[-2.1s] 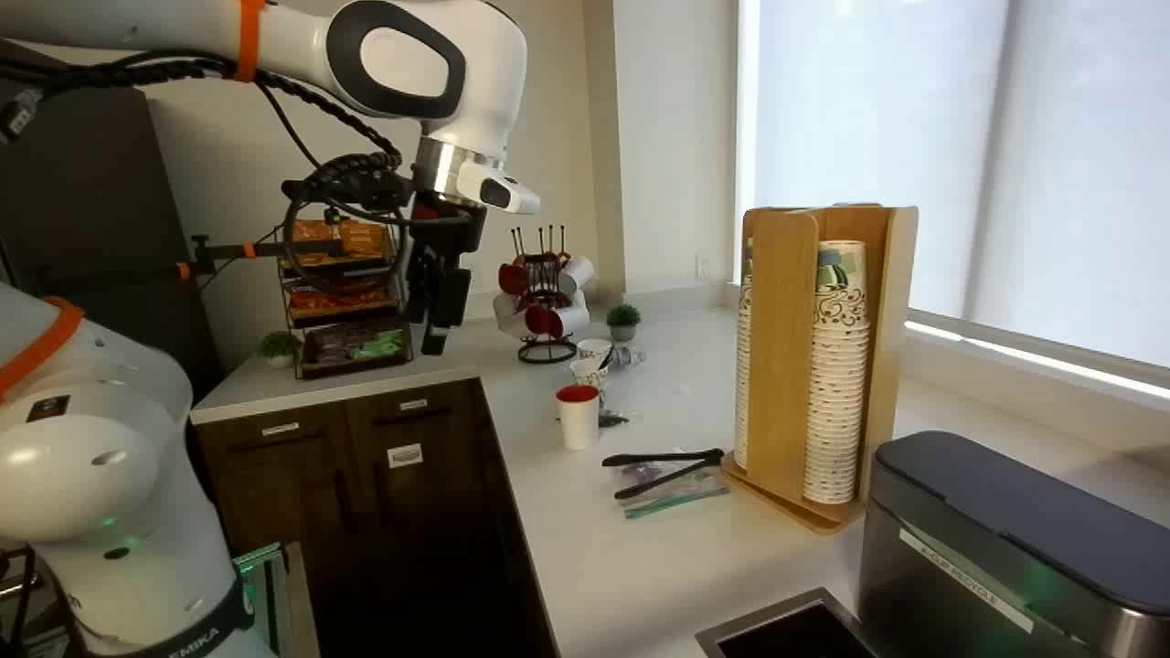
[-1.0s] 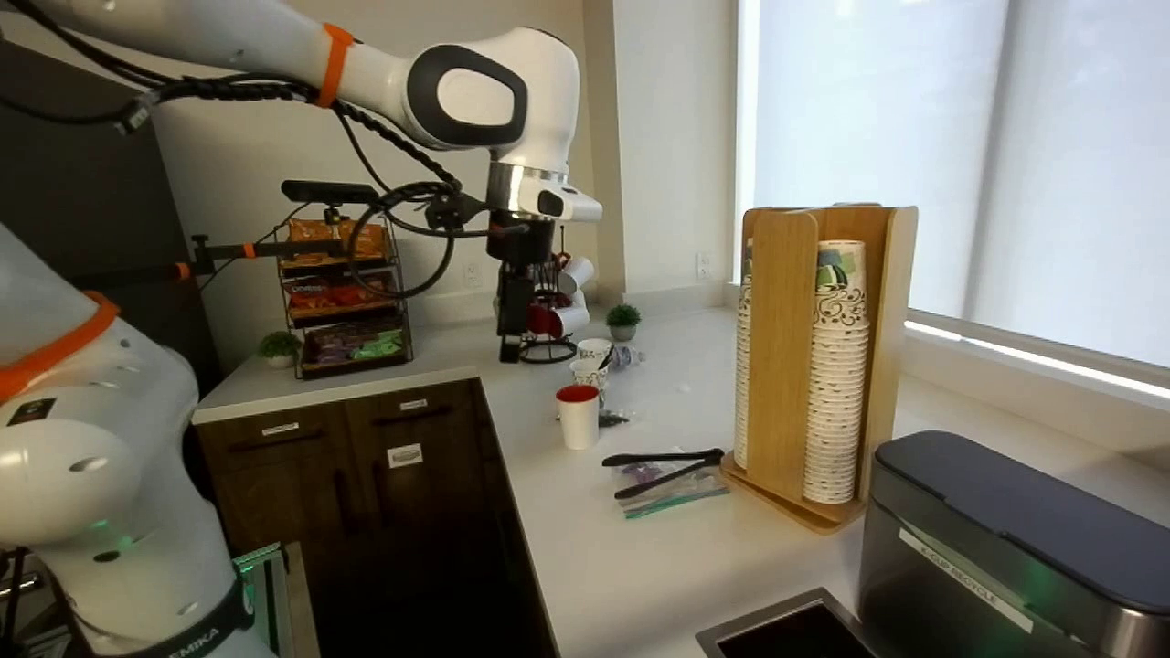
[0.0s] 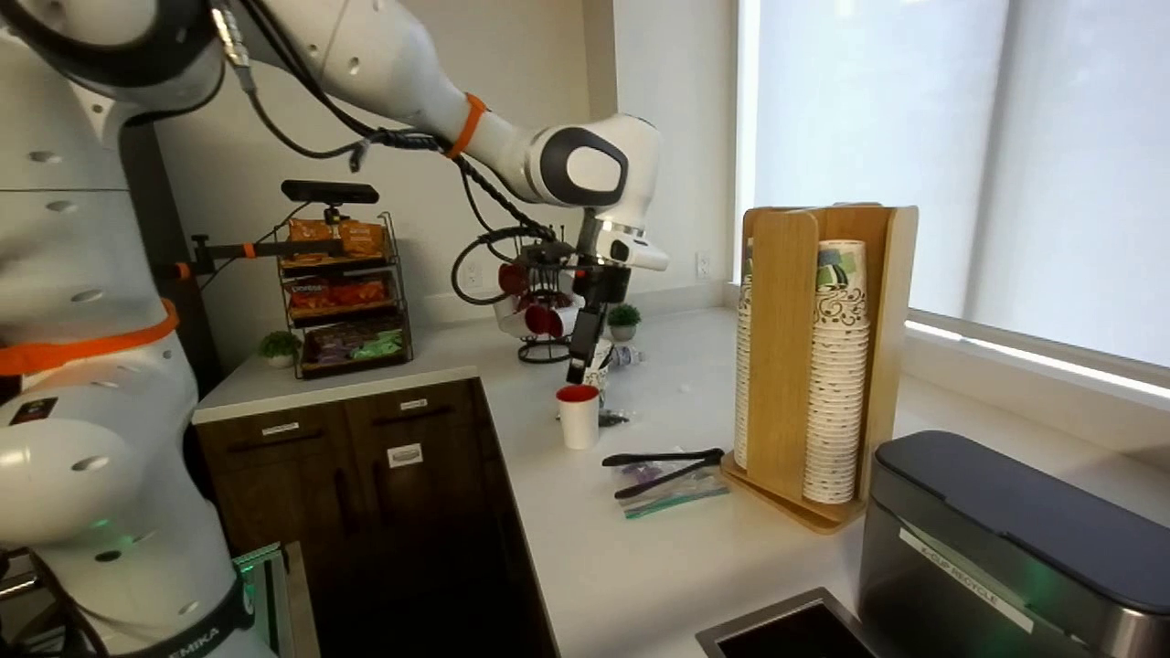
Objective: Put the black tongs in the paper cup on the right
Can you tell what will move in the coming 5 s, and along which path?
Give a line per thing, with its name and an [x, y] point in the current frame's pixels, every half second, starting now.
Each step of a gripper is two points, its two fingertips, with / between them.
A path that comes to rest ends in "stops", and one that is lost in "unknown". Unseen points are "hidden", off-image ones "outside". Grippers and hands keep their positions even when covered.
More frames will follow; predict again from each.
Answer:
gripper: [574, 383]/[582, 368] [618, 404]/[626, 391] [647, 427]/[642, 402] [646, 451]/[641, 420] [683, 458]/[680, 425] [694, 460]/[689, 426] [694, 466]/[688, 433] [694, 462]/[688, 428] [694, 471]/[688, 437] [699, 473]/[694, 446] [698, 464]/[696, 454]

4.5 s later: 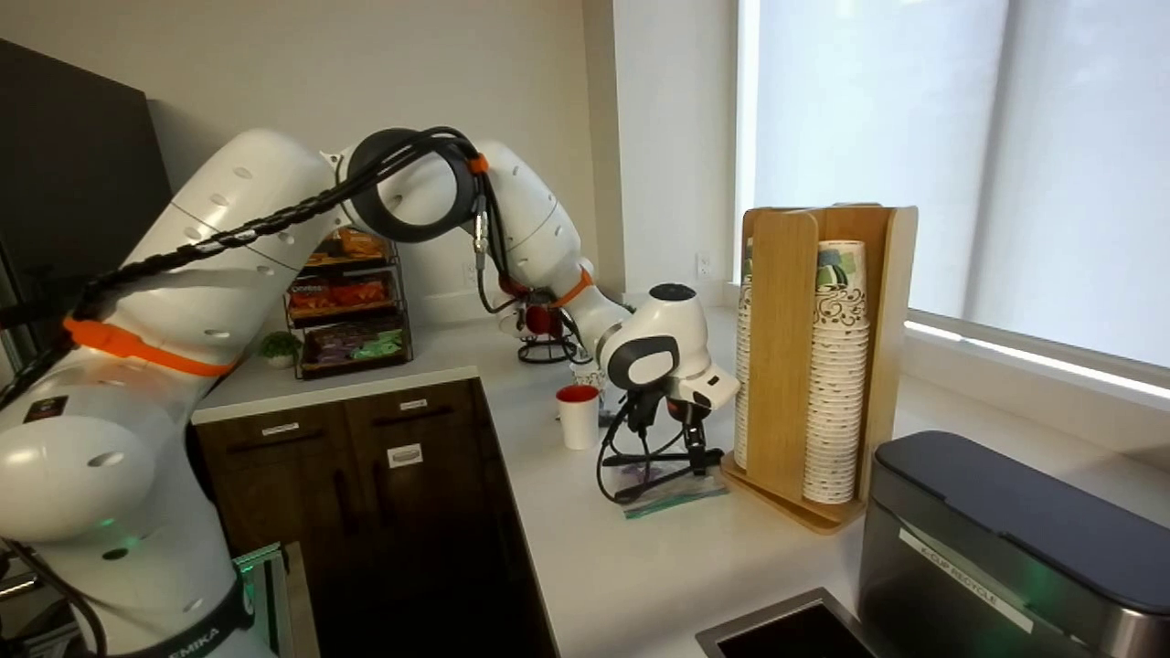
black tongs: [664, 468] [661, 460] [661, 449] [656, 433] [639, 425] [637, 477] [626, 499] stops
gripper: [699, 473]/[694, 445] [698, 465]/[696, 454] [700, 458]/[697, 448] [695, 419]/[689, 410] [676, 418]/[671, 408] [682, 487]/[679, 476] [665, 507]/[665, 488] [638, 515]/[639, 479] [610, 527]/[614, 495] [619, 511]/[621, 493] [617, 514]/[620, 481]

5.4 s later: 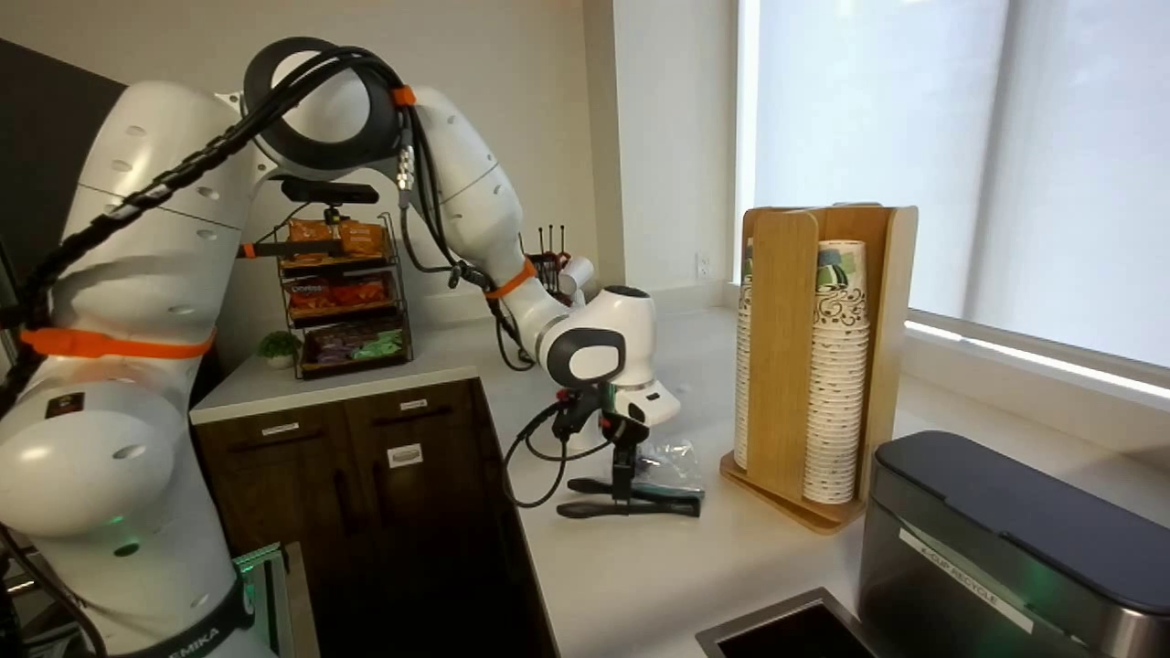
black tongs: [629, 501] [629, 497] [635, 489] [649, 459] [654, 446] [654, 442] [641, 469] [629, 496] [622, 512] stops
clear zip bag with purple item: [654, 470] [660, 468] [660, 463] [664, 443] [663, 435] [662, 434] [661, 449] [660, 463] stops
gripper: [622, 512]/[625, 480] [632, 513]/[634, 492] [634, 505]/[635, 494] [653, 470]/[651, 460] [650, 460]/[648, 450] [664, 439]/[658, 430] [657, 458]/[652, 450] [642, 500]/[638, 485] [626, 503]/[620, 469] [606, 518]/[606, 483] [614, 532]/[615, 495]

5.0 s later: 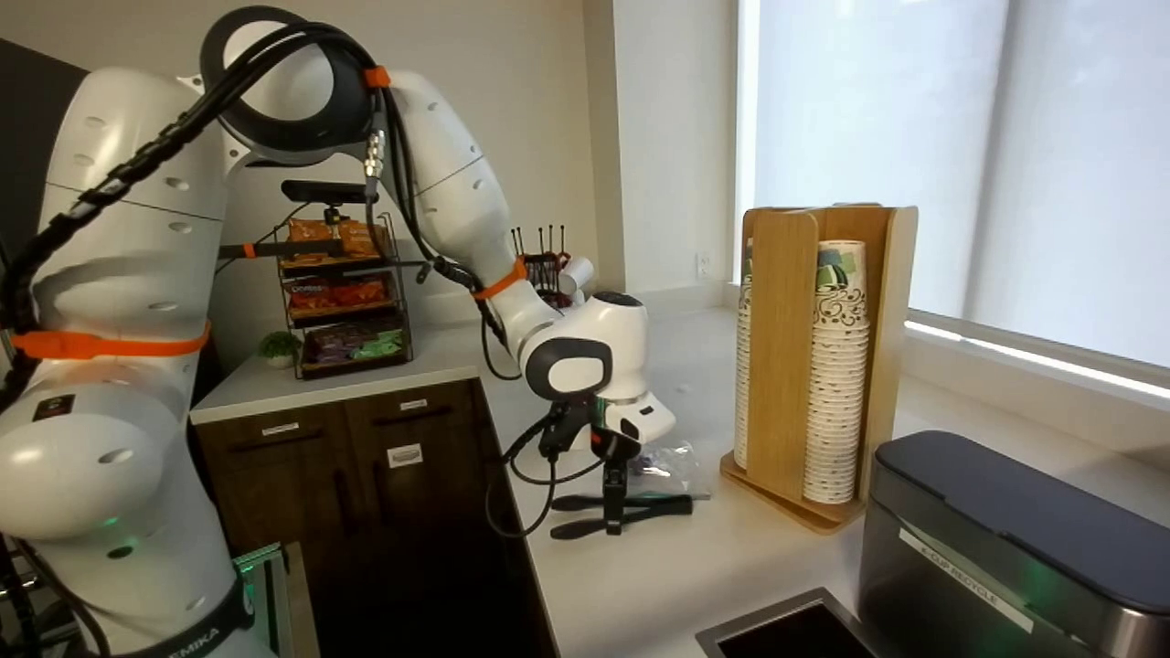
black tongs: [622, 512] [626, 511] [627, 504] [627, 504] [627, 503] [627, 503] [628, 499] [632, 491] [639, 482] [661, 431] [671, 367]
gripper: [614, 532]/[615, 495] [621, 518]/[620, 501] [619, 520]/[618, 512] [621, 524]/[619, 496] [621, 514]/[617, 477] [624, 508]/[625, 471] [632, 509]/[635, 478] [637, 504]/[638, 490] [642, 494]/[643, 483] [665, 439]/[662, 428] [677, 367]/[670, 359]

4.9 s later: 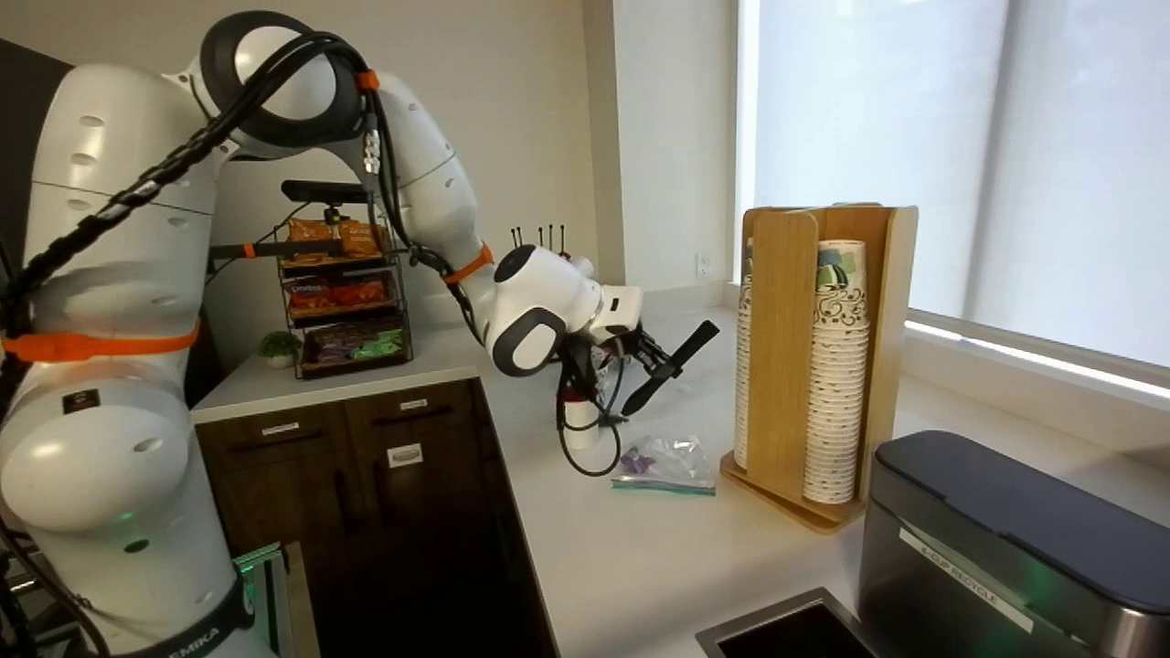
black tongs: [671, 367] [672, 362] [663, 338] [619, 292] [620, 296] [601, 303] [598, 316] [596, 330] [598, 337] [597, 346] [596, 354]
gripper: [676, 373]/[669, 365] [679, 367]/[672, 360] [670, 337]/[662, 332] [624, 288]/[615, 287] [627, 291]/[618, 291] [605, 299]/[596, 299] [604, 313]/[595, 313] [600, 327]/[590, 327] [603, 334]/[594, 334] [600, 342]/[591, 341] [601, 348]/[592, 348]

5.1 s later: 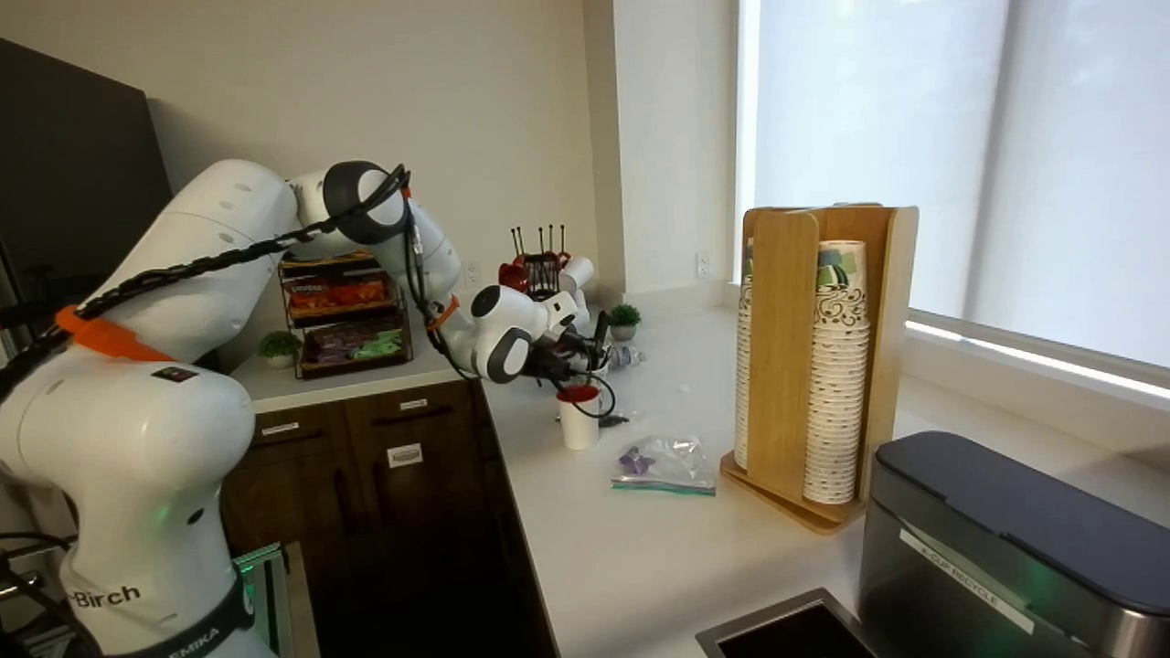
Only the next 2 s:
gripper: [600, 353]/[592, 352] [600, 355]/[591, 354] [603, 357]/[584, 355] [602, 352]/[575, 349] [593, 331]/[566, 326]

